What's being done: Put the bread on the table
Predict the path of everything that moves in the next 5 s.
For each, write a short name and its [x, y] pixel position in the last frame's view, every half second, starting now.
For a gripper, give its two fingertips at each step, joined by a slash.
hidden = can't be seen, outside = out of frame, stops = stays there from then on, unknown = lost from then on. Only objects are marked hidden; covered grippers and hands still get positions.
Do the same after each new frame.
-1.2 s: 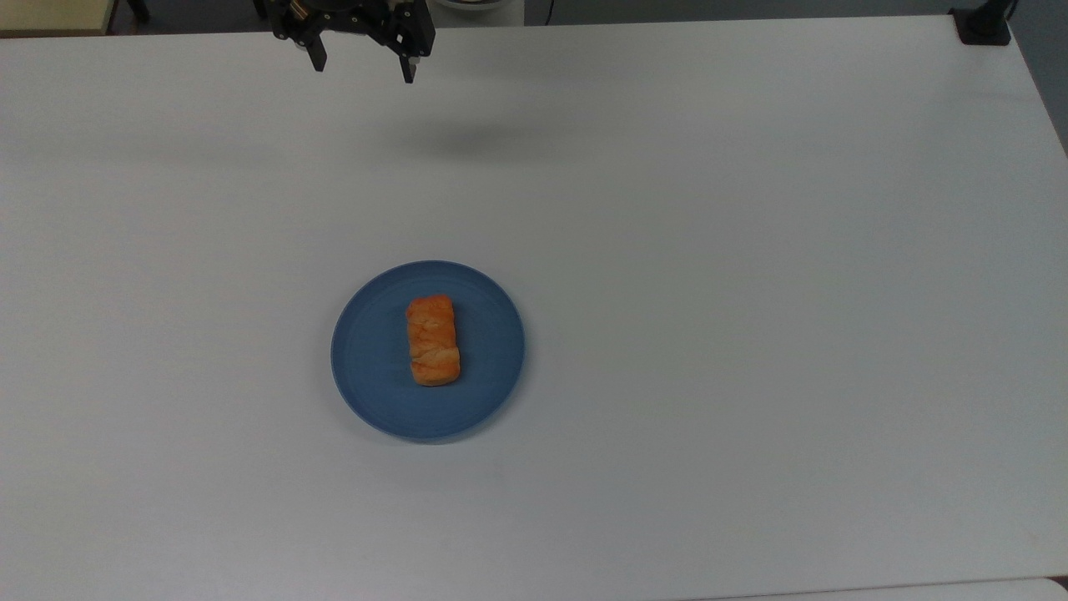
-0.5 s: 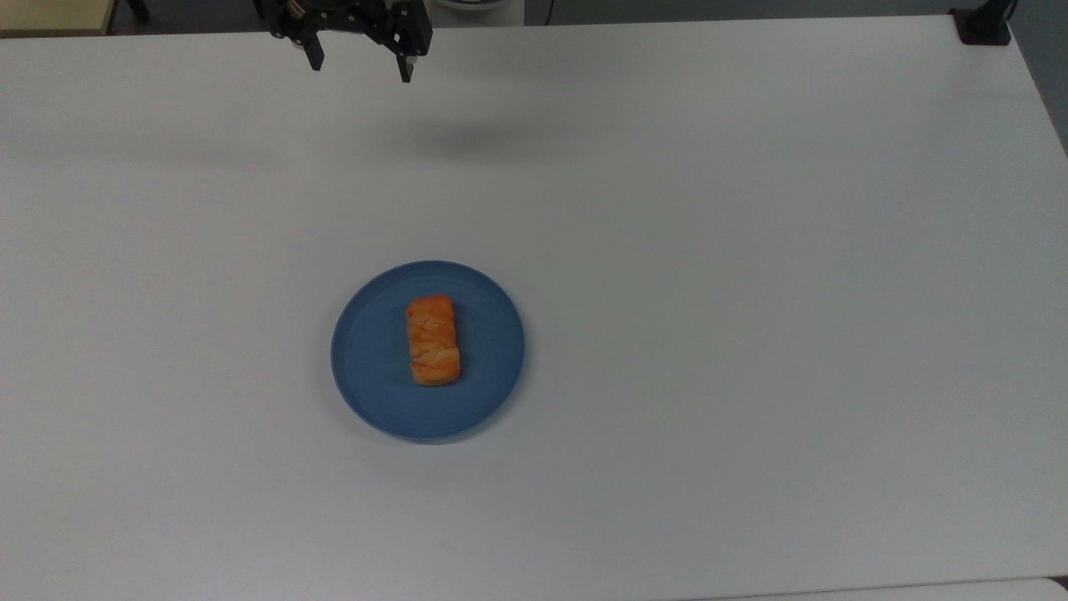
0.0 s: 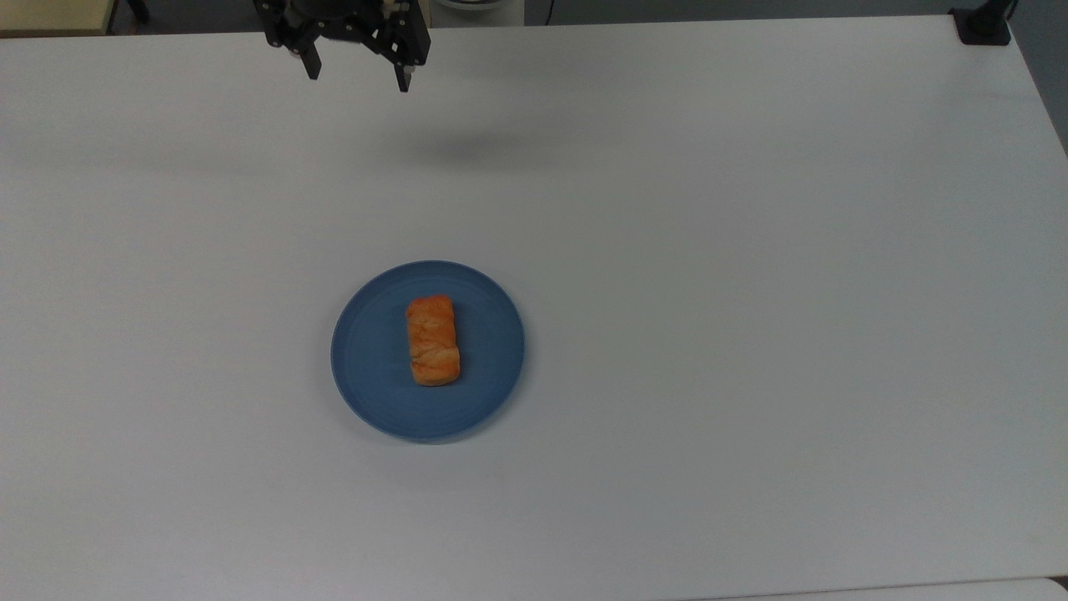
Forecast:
orange-brown bread: [434, 341] [434, 341] [434, 341] [434, 341] [434, 341] [432, 342] [428, 311] [537, 200] [688, 120] [745, 129] [753, 145]
gripper: [321, 75]/[402, 86] [324, 153]/[407, 162] [347, 260]/[426, 269] [385, 314]/[458, 321] [409, 336]/[456, 339] [423, 340]/[431, 340] [415, 327]/[422, 327] [518, 193]/[525, 192] [700, 106]/[706, 105] [755, 114]/[761, 114] [758, 143]/[763, 143]

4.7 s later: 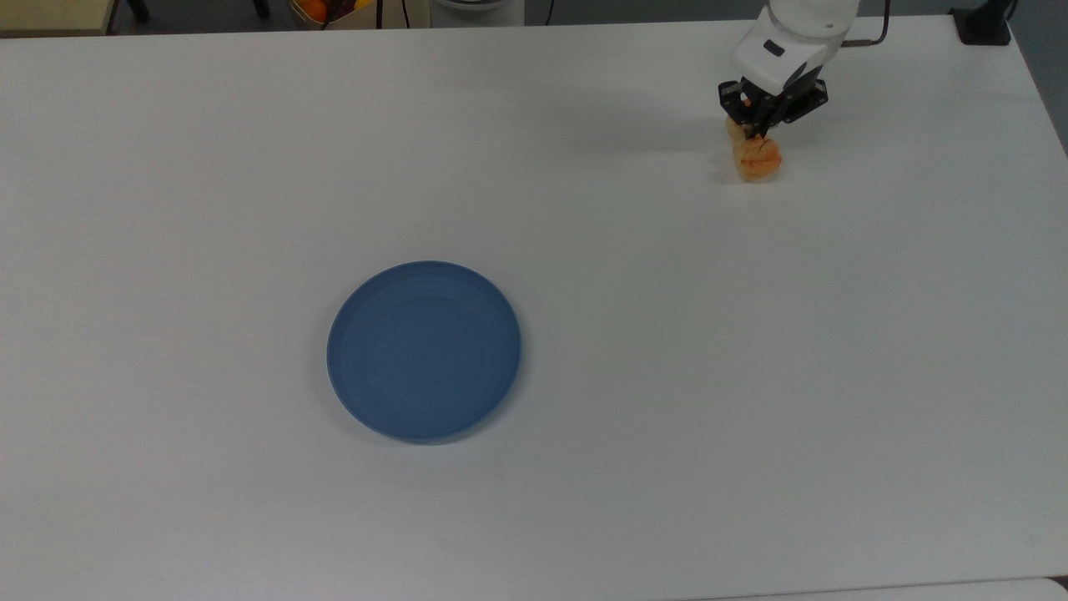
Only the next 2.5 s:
gripper: [755, 135]/[760, 135] [752, 142]/[770, 143] [727, 140]/[790, 144] [721, 139]/[786, 145] [664, 106]/[739, 110] [482, 90]/[564, 101]

